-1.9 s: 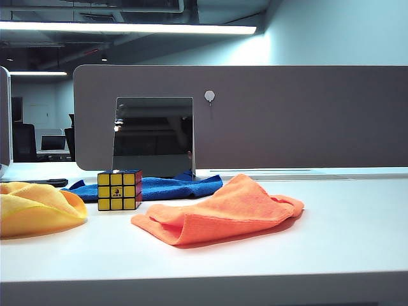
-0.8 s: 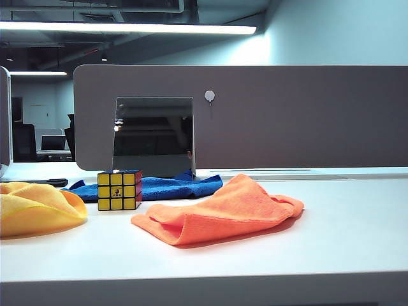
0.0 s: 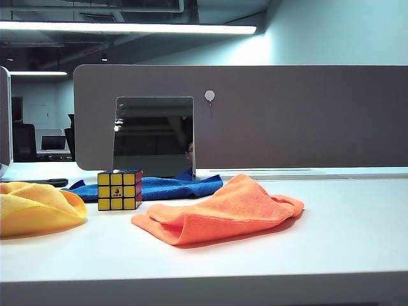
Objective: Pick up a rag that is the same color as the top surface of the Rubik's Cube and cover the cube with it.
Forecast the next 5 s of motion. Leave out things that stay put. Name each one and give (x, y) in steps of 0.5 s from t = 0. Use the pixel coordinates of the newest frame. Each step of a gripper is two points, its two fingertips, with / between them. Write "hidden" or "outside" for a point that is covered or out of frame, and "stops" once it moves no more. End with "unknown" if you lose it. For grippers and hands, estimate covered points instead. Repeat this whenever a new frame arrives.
robot's left gripper: outside outside outside outside outside outside outside outside outside (3, 46)/(5, 45) (17, 94)/(20, 94)
robot's right gripper: outside outside outside outside outside (316, 11)/(316, 11) (260, 34)/(260, 34) (247, 63)/(247, 63) (246, 64)/(246, 64) (235, 72)/(235, 72) (212, 95)/(212, 95)

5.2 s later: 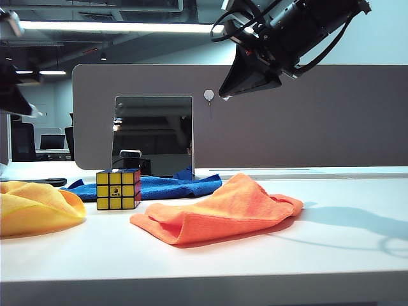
blue rag: (145, 189) (145, 189) (145, 189) (145, 189) (145, 189) (144, 189) (141, 189) (145, 187) (146, 171) (147, 142) (169, 135)
robot's left gripper: (26, 111)/(29, 111) (48, 124)/(69, 119) (53, 159)/(78, 150) (53, 181)/(78, 172) (60, 184)/(84, 175) (69, 194)/(93, 185) (63, 195)/(85, 189) (77, 193)/(80, 193) (100, 146)/(102, 145) (133, 88)/(135, 87) (162, 74)/(163, 72)

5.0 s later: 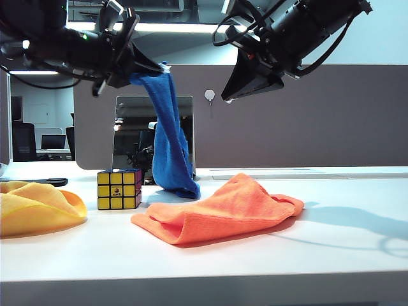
blue rag: (170, 135) (158, 136) (143, 152) (136, 155) (127, 146) (119, 167) (115, 175) (114, 172) (116, 178) stops
robot's left gripper: (162, 74)/(163, 72) (150, 80)/(152, 78) (134, 106)/(136, 104) (120, 110)/(122, 108) (104, 92)/(106, 90) (68, 138)/(71, 138) (43, 173)/(94, 168) (58, 144)/(104, 139) (50, 127)/(97, 125) (41, 53)/(46, 53) (11, 26)/(13, 25)
robot's right gripper: (214, 98)/(214, 98) (213, 93)/(213, 93) (215, 93)/(215, 93) (215, 92)/(215, 92) (214, 91)/(214, 91) (211, 90)/(211, 90) (210, 89)/(210, 89) (209, 84)/(209, 84) (211, 73)/(211, 73) (271, 23)/(271, 23) outside

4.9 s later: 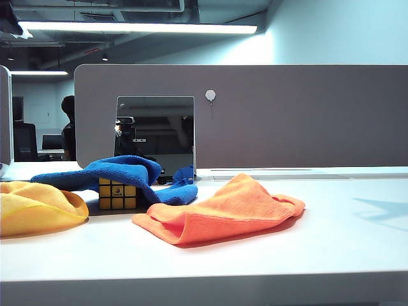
robot's left gripper: (19, 31)/(22, 31) (7, 20)/(9, 20) outside outside outside outside stops

